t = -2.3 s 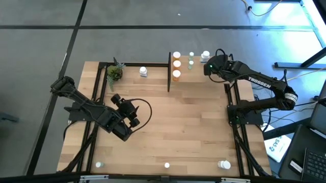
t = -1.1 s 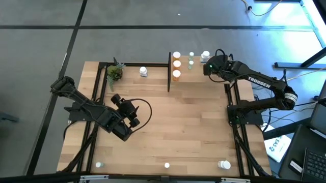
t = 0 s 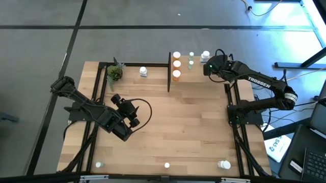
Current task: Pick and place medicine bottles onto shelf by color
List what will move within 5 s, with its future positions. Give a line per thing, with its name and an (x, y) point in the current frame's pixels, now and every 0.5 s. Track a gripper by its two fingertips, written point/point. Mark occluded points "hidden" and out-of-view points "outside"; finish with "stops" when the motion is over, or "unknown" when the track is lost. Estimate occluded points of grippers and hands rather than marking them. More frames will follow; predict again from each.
robot's left gripper: (133, 100)/(138, 106) (133, 100)/(138, 106) (133, 100)/(138, 106) (134, 100)/(138, 106) (134, 100)/(138, 106) (133, 103)/(137, 110) (128, 118)/(132, 125) (123, 136)/(125, 144) (120, 142)/(120, 151) (123, 147)/(123, 155) (127, 153)/(127, 161)
robot's right gripper: (216, 67)/(220, 67) (215, 67)/(219, 67) (215, 67)/(221, 67) (215, 67)/(221, 67) (215, 65)/(222, 64) (197, 73)/(202, 68) (189, 112)/(188, 104) (185, 129)/(182, 121) (181, 132)/(178, 124) (184, 141)/(180, 133) (193, 153)/(189, 146)

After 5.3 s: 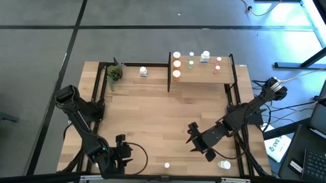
robot's left gripper: (132, 150)/(132, 159) (133, 151)/(133, 160) (136, 148)/(136, 157) (138, 146)/(138, 155) (135, 149)/(135, 158) (121, 159)/(120, 167) (114, 160)/(113, 168) (110, 160)/(109, 168) (101, 164)/(100, 172) (100, 161)/(99, 170) (99, 161)/(98, 170)
robot's right gripper: (190, 151)/(186, 144) (187, 152)/(182, 145) (188, 150)/(184, 143) (201, 149)/(197, 141) (199, 150)/(196, 142) (199, 150)/(196, 142) (198, 150)/(195, 142) (193, 144)/(191, 136) stops

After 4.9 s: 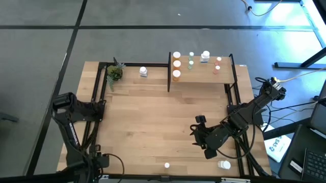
robot's left gripper: (100, 161)/(99, 169) (100, 161)/(99, 169) (100, 161)/(100, 169) (100, 160)/(100, 168) (100, 160)/(100, 168) (100, 162)/(100, 170) (100, 163)/(101, 170) (103, 163)/(104, 167) (113, 160)/(114, 163) (129, 145)/(129, 148) (145, 126)/(145, 130)
robot's right gripper: (193, 144)/(191, 136) (193, 144)/(191, 136) (192, 143)/(190, 135) (192, 144)/(190, 135) (192, 143)/(190, 135) (192, 143)/(190, 135) (192, 144)/(190, 135) (192, 144)/(190, 135) (193, 143)/(190, 135) (190, 136)/(189, 128) (188, 124)/(188, 116)

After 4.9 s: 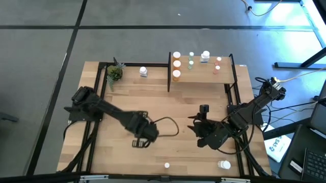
robot's left gripper: (143, 129)/(142, 133) (153, 119)/(153, 122) (155, 119)/(154, 122) (157, 120)/(156, 123) (158, 120)/(157, 123) (158, 121)/(157, 124) (158, 121)/(157, 125) (158, 120)/(157, 125) (158, 118)/(157, 126) (157, 114)/(157, 122) (152, 112)/(152, 121)
robot's right gripper: (188, 126)/(188, 118) (187, 120)/(188, 112) (186, 120)/(188, 112) (187, 130)/(187, 121) (189, 137)/(188, 128) stops

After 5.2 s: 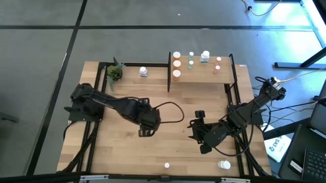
robot's left gripper: (150, 113)/(150, 123) (145, 123)/(145, 133) (138, 129)/(139, 140) (133, 137)/(134, 148) (130, 140)/(132, 151) (130, 140)/(131, 152) (130, 140)/(132, 151) (130, 138)/(133, 150) (130, 138)/(133, 149) stops
robot's right gripper: (189, 137)/(188, 128) (189, 137)/(187, 128) (187, 138)/(185, 130) (177, 138)/(174, 130) (162, 128)/(160, 121) (163, 129)/(160, 122) (159, 127)/(156, 121) (157, 124)/(155, 118) (157, 126)/(155, 120) stops

